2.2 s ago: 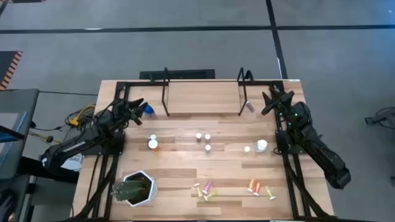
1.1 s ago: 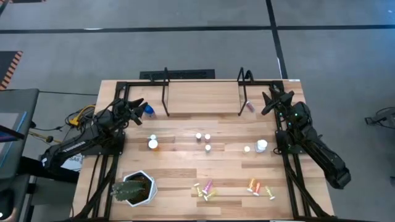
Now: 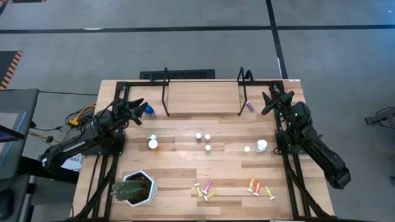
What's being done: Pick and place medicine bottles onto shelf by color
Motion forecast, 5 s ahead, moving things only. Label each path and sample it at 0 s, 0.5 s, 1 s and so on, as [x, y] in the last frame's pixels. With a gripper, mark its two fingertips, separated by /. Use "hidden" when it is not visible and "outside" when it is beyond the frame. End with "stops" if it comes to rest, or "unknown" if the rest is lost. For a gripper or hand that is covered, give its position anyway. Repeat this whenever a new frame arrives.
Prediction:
robot's right gripper: [262, 92]/[269, 89] [262, 92]/[269, 89] [263, 91]/[270, 88] [263, 90]/[268, 87] [267, 85]/[272, 81] [262, 83]/[268, 81] [265, 92]/[273, 92] [263, 110]/[271, 110] [256, 127]/[265, 124] [256, 136]/[266, 136] [257, 141]/[272, 140]

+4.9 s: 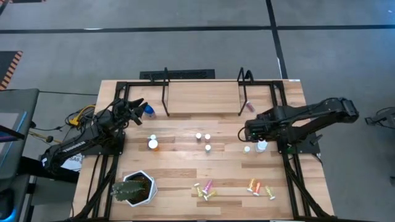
large white medicine bottle: [261, 146] [261, 146] [261, 146] [260, 146] [260, 146] hidden hidden hidden [228, 104] [228, 94] [228, 91]
robot's right gripper: [256, 140]/[270, 140] [255, 142]/[272, 142] [254, 144]/[270, 144] [253, 144]/[267, 145] [256, 145]/[265, 145] [250, 140]/[258, 139] [239, 136]/[244, 130] [232, 121]/[233, 113] [231, 105]/[230, 97] [231, 97]/[230, 90] [229, 94]/[229, 85]

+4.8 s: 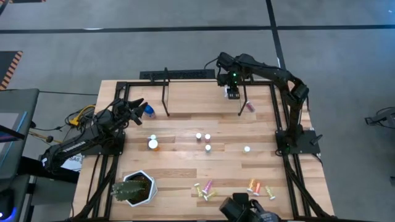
robot's right gripper: [230, 95]/[229, 87] [228, 93]/[228, 82] [226, 90]/[226, 78] [233, 87]/[237, 75] [251, 103]/[260, 95] [249, 126]/[259, 120] [242, 148]/[253, 143] [241, 154]/[252, 148] [242, 150]/[252, 143] [243, 151]/[251, 145] [244, 150]/[248, 147]

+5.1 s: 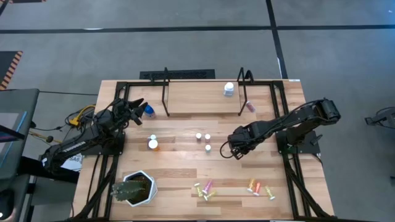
robot's right gripper: [244, 149]/[247, 147] [240, 145]/[245, 141] [232, 130]/[236, 126] [226, 113]/[229, 108] [229, 103]/[232, 99] [226, 101]/[228, 97] [228, 102]/[229, 97] [227, 102]/[228, 97] [227, 103]/[229, 95] [230, 100]/[233, 91] [238, 125]/[243, 117]

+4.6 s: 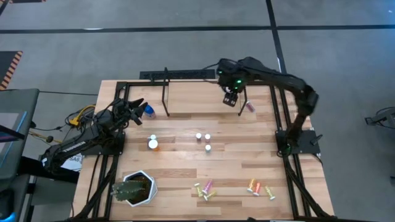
robot's left gripper: [144, 100]/[148, 103] [144, 100]/[148, 103] [144, 100]/[148, 103] [145, 100]/[148, 104] [142, 98]/[146, 100] [151, 110]/[150, 114] [150, 110]/[148, 114] [150, 112]/[148, 116] [150, 115]/[148, 119] stops
robot's right gripper: [231, 99]/[235, 91] [240, 133]/[246, 125] [244, 161]/[250, 153] [244, 179]/[248, 169] [244, 180]/[247, 171] [252, 183]/[251, 172] [241, 160]/[239, 149] [218, 144]/[216, 134] [210, 153]/[209, 143] [209, 155]/[207, 145] [208, 152]/[208, 148]

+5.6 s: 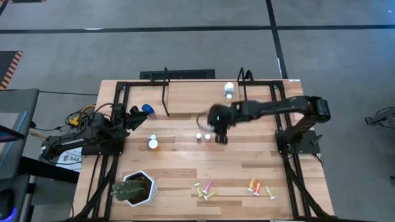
robot's right gripper: [212, 130]/[213, 125] [217, 101]/[220, 97] [212, 92]/[215, 88] [214, 88]/[216, 84] [215, 88]/[217, 84] [214, 87]/[217, 83] [212, 87]/[216, 80] [210, 78]/[214, 72] [210, 115]/[211, 108] [207, 143]/[207, 134] [209, 143]/[209, 135]

